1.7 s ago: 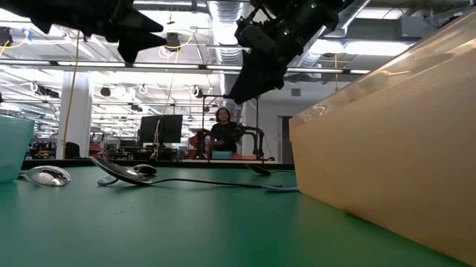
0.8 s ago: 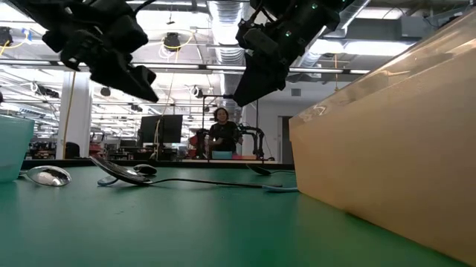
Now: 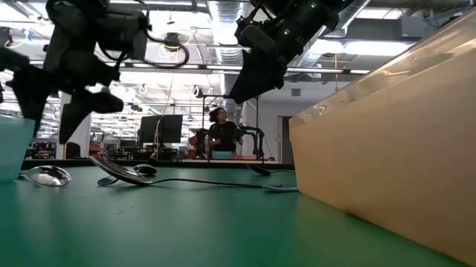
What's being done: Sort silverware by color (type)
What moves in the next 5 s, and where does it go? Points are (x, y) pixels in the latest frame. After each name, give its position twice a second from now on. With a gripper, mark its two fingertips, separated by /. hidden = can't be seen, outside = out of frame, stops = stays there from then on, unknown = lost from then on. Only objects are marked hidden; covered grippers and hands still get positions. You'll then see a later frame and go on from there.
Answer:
shiny silver spoon: (46, 176) (46, 176) (46, 176) (46, 176) (48, 176) (102, 175) stops
robot's left gripper: (61, 143)/(34, 137) (56, 165)/(23, 161) (50, 166)/(15, 161) (53, 172)/(18, 168) (67, 175)/(36, 174) (112, 162)/(97, 165) (119, 131)/(107, 132) (131, 105)/(121, 105) (141, 98)/(131, 98) (153, 96)/(144, 97) (153, 114)/(144, 115)
robot's right gripper: (230, 98)/(235, 103) (230, 98)/(236, 103) (236, 103)/(241, 107) (236, 103)/(241, 107) (236, 103)/(241, 107) (236, 104)/(241, 108) (235, 101)/(240, 106) (234, 101)/(240, 106) (254, 116)/(259, 119) (284, 130)/(288, 132) (281, 130)/(285, 130)

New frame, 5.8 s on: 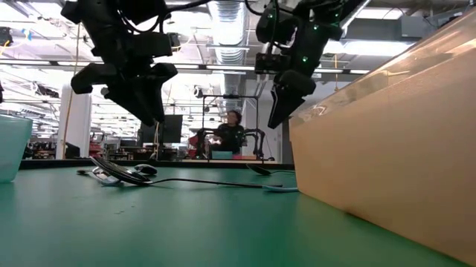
black plastic spoon: (274, 171) (274, 171) (274, 171) (274, 171) (270, 166) (266, 160) (262, 155) (272, 103) (324, 49) (371, 11) (381, 31)
robot's left gripper: (162, 122)/(154, 125) (163, 123)/(154, 126) (172, 120)/(165, 123) (172, 120)/(165, 123) (171, 120)/(164, 122) (175, 118)/(169, 120) (175, 120)/(171, 123) (183, 116)/(179, 119) (186, 114)/(183, 115) (188, 112)/(186, 112) (188, 112)/(186, 112)
robot's right gripper: (270, 129)/(269, 128) (275, 171)/(274, 166) (276, 177)/(275, 173) (285, 184)/(284, 181) (283, 183)/(283, 183) (273, 174)/(273, 174) (273, 158)/(273, 158) (284, 118)/(284, 117) (328, 53)/(328, 54) outside (432, 21)/(433, 24)

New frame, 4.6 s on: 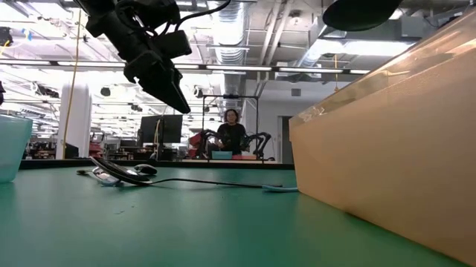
black plastic spoon: (370, 9) (383, 37) hidden hidden hidden hidden hidden hidden hidden hidden hidden
light blue plastic utensil: (311, 189) (311, 189) (311, 189) (311, 189) (311, 189) (311, 189) (316, 189) (320, 186) (315, 171) (307, 161) (303, 159)
robot's left gripper: (188, 112)/(186, 112) (188, 112)/(186, 112) (188, 112)/(186, 112) (188, 112)/(187, 112) (188, 113)/(186, 113) (189, 111)/(187, 112) (196, 106)/(194, 106) stops
robot's right gripper: outside (432, 27)/(433, 30) (432, 30)/(434, 41) (315, 68)/(315, 70) (339, 103)/(332, 105) (370, 131)/(364, 133) (387, 165)/(384, 167) (387, 175)/(385, 177) (397, 184)/(395, 185) (383, 182)/(383, 182) (356, 167)/(356, 167)

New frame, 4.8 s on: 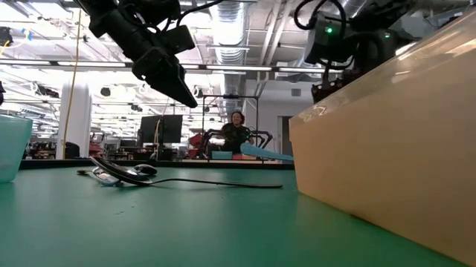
light blue plastic utensil: (299, 159) (305, 157) (307, 130) (327, 71) hidden hidden hidden hidden hidden hidden hidden
robot's right gripper: (359, 172)/(359, 172) (363, 162)/(363, 162) (361, 137)/(361, 137) (394, 81)/(394, 81) outside outside outside outside outside outside outside

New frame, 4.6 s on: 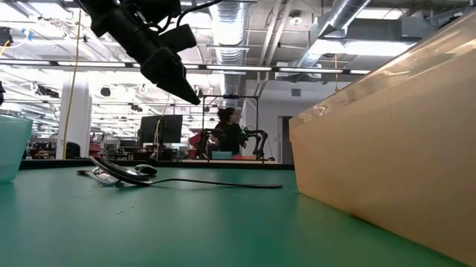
robot's right gripper: outside outside outside outside outside outside (446, 12)/(438, 15) (422, 11)/(416, 13) (405, 17)/(401, 19) (380, 6)/(378, 9) (366, 18)/(366, 20)

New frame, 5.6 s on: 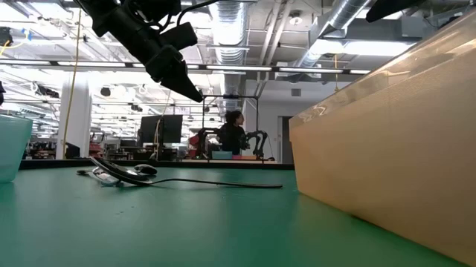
robot's left gripper: (201, 101)/(201, 101) (201, 100)/(201, 101) (201, 101)/(201, 101) (201, 101)/(201, 101) (203, 98)/(203, 100) (227, 61)/(224, 57) (230, 50)/(227, 44) (192, 16)/(183, 1) (127, 78)/(117, 73) (129, 116)/(102, 115) (119, 142)/(86, 144)
robot's right gripper: (365, 17)/(365, 20) (365, 17)/(365, 20) (365, 17)/(365, 19) outside/(355, 3) (349, 14)/(347, 18) outside (297, 10)/(294, 14) (296, 46)/(292, 49) (300, 46)/(295, 50) (300, 47)/(296, 50) (303, 50)/(299, 53)

